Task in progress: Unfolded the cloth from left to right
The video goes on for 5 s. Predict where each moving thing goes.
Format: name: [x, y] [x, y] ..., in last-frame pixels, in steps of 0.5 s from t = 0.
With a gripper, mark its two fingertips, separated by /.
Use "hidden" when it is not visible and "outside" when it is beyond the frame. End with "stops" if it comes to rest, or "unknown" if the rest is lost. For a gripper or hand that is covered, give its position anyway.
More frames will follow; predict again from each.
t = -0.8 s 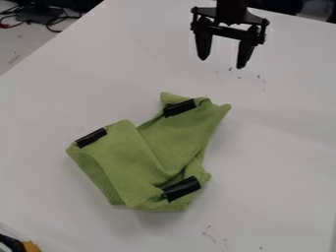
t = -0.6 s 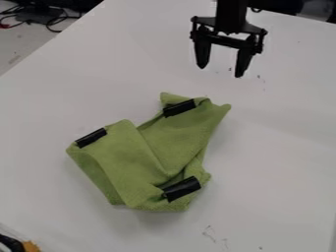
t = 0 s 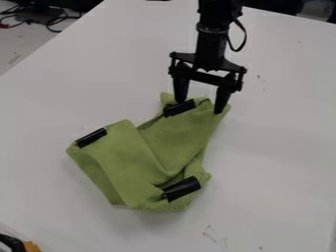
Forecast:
green cloth with black tape strips: [151, 155] [151, 155] [151, 155] [151, 155] [151, 155] [151, 153] [147, 150] [138, 143] [128, 136] [124, 134] [123, 135]
black robot gripper: [180, 102]/[217, 113] [169, 120]/[208, 132] [170, 133]/[206, 146] [172, 138]/[209, 152] [180, 142]/[198, 150] [180, 132]/[192, 137] [165, 121]/[174, 125] [130, 109]/[138, 112] [95, 96]/[103, 98] [70, 97]/[86, 96] [58, 97]/[86, 93]

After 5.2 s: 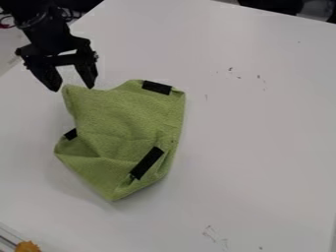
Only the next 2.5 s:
black robot gripper: [56, 91]/[90, 88] [71, 78]/[108, 80] [93, 76]/[132, 81] [111, 84]/[151, 88] [109, 102]/[153, 106] [122, 116]/[175, 123]

